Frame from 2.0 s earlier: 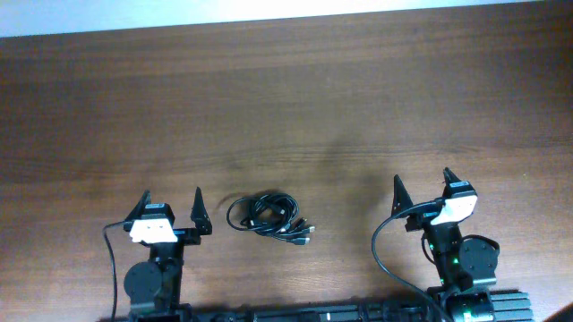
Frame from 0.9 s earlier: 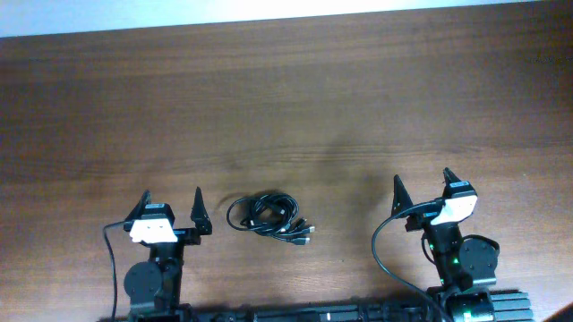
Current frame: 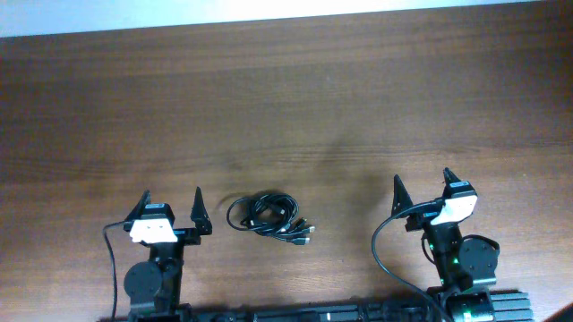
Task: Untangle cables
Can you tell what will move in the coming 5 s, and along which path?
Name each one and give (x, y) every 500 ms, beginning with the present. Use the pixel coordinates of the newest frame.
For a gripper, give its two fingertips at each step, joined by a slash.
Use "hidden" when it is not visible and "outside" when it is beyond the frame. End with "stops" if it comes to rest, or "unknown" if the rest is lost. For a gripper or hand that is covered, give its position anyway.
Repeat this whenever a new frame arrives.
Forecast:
black cable bundle: (271, 217) (271, 217) (271, 217) (271, 217) (271, 217) (271, 217) (271, 217) (274, 213) (292, 176) (330, 91) (355, 87)
robot's left gripper: (150, 191)/(198, 188) (150, 191)/(198, 188) (151, 189)/(198, 187) (145, 171)/(198, 176) (183, 129)/(222, 156) (245, 150)/(263, 189) (255, 168)/(262, 206) (272, 184)/(273, 215) (289, 157)/(290, 158) (320, 69)/(321, 70) (347, 70)/(347, 71)
robot's right gripper: (397, 176)/(443, 169) (397, 176)/(443, 169) (397, 176)/(443, 169) (397, 176)/(443, 169) (397, 176)/(443, 169) (397, 176)/(443, 169) (397, 176)/(443, 169) (397, 176)/(443, 169) (397, 176)/(443, 169) (397, 176)/(443, 169) (393, 179)/(430, 165)

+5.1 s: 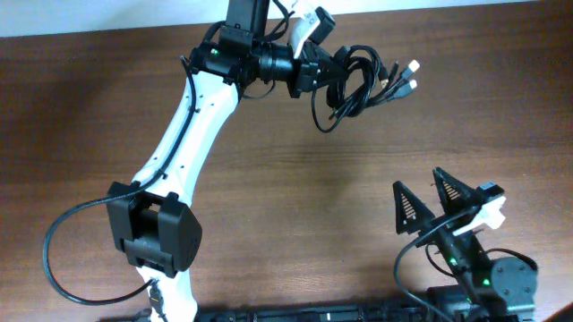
black cable bundle: (360, 86) (363, 89) (365, 114) (374, 137) (382, 142) (383, 121) (370, 97) (379, 62) (391, 81) (392, 92) (393, 90)
robot's left gripper: (349, 72)/(350, 73) (352, 67)/(352, 69) (364, 89)/(364, 91) (376, 113)/(376, 115) (384, 122)/(384, 124) (380, 122)/(380, 124) (358, 86)/(358, 87) (347, 35)/(348, 36) (370, 68)/(370, 69) (374, 79)/(374, 80) (382, 77)/(382, 80)
robot's right gripper: (398, 182)/(435, 169) (407, 159)/(447, 128) (401, 114)/(451, 100) (405, 107)/(459, 93) (430, 97)/(492, 84) (448, 66)/(517, 52) (440, 108)/(506, 91) (420, 109)/(471, 110) (389, 113)/(430, 93) (376, 110)/(411, 88) (389, 101)/(389, 100)

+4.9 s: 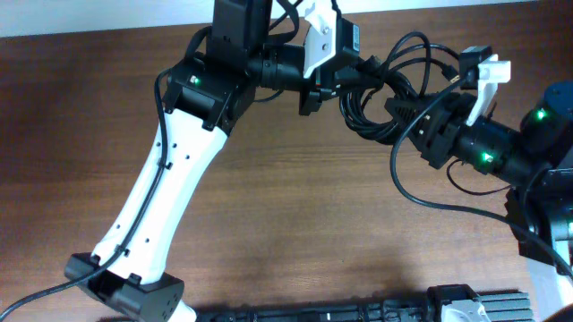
black cable bundle: (392, 93) (398, 76) (406, 67) (393, 79) (387, 81) (374, 60) (386, 88) (390, 83) (362, 30) (374, 10) (409, 10)
robot's left gripper: (381, 79)/(381, 81) (330, 26)/(357, 58) (335, 37)/(347, 52) (346, 56)/(341, 84) (360, 76)/(360, 77) (342, 43)/(342, 44) (363, 79)/(363, 80) (379, 85)/(379, 86) (345, 10)/(346, 10) outside outside
robot's right gripper: (387, 102)/(391, 99) (401, 83)/(402, 83) (413, 69)/(413, 69) (399, 80)/(399, 80) (391, 91)/(397, 82) (393, 107)/(439, 80) (448, 94)/(523, 62) (418, 108)/(474, 85) (438, 100)/(500, 93) (433, 71)/(468, 86) (395, 39)/(410, 57)

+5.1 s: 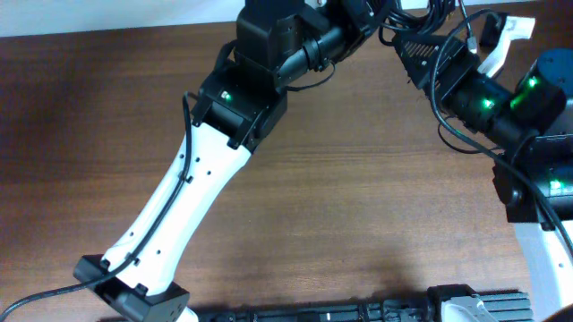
black cable bundle: (416, 11) (417, 11) (412, 14) (402, 19) (389, 20) (370, 16) (376, 20) (392, 14) (381, 16) (362, 23) (344, 25)
robot's left gripper: outside outside (410, 12)/(411, 12) (414, 5)/(414, 5) outside outside outside outside outside outside (328, 6)/(328, 6)
robot's right gripper: (395, 39)/(410, 57) (411, 30)/(428, 52) (438, 26)/(455, 52) (434, 62)/(453, 76) (443, 72)/(479, 71) (396, 27)/(421, 36) (369, 31)/(387, 45) (401, 32)/(429, 48) (412, 35)/(452, 38) (422, 44)/(467, 33) (407, 63)/(449, 48)

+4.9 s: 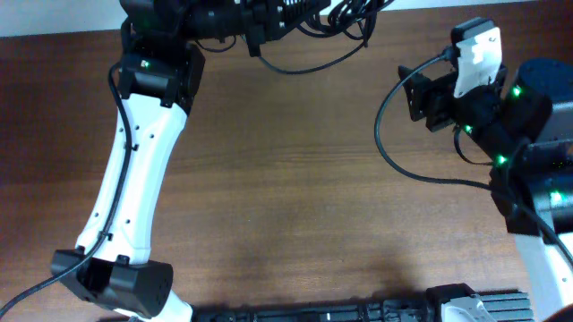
black cable bundle: (342, 20) (353, 46) (385, 46) (318, 28) (337, 46) (356, 64) (363, 73) (370, 82) (385, 76) (407, 59) (411, 54)
robot's left gripper: outside (332, 34)/(332, 35) (376, 33)/(376, 33) (303, 6)/(303, 7) (326, 33)/(325, 34) (348, 47)/(348, 47) (318, 25)/(318, 26) (352, 49)/(352, 50) (359, 22)/(341, 81) (343, 30)/(341, 61) (374, 41)/(387, 68)
robot's right gripper: (402, 68)/(444, 50) (414, 37)/(456, 27) (390, 52)/(426, 41) (409, 60)/(445, 54) (354, 71)/(368, 46) (379, 70)/(409, 70) (383, 71)/(414, 67) (380, 95)/(413, 51) (404, 67)/(405, 66) (425, 49)/(426, 49) (429, 48)/(429, 48)

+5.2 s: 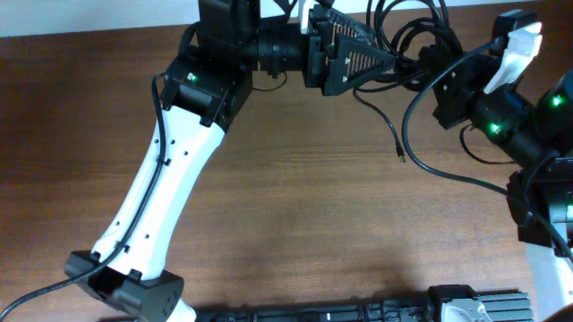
black cable bundle: (410, 54) (397, 57) (401, 58) (396, 63) (381, 67) (381, 70) (372, 76) (374, 77) (375, 78) (351, 62) (326, 45)
robot's left gripper: (375, 36)/(392, 62) (374, 37)/(388, 53) (371, 24)/(371, 24) (324, 5)/(323, 50) (372, 50)/(356, 114) (392, 74)/(391, 92) (366, 47)/(366, 47) (373, 61)/(373, 62) (387, 70)/(387, 70) (334, 13)/(335, 13) (329, 22)/(329, 22)
robot's right gripper: (426, 50)/(426, 49) (413, 53)/(413, 53) (423, 63)/(423, 62) (417, 61)/(417, 61) (401, 67)/(401, 67) (394, 74)/(394, 74) (383, 96)/(406, 77) (405, 71)/(416, 63) (407, 70)/(409, 68) (401, 81)/(401, 81) (390, 77)/(436, 47)

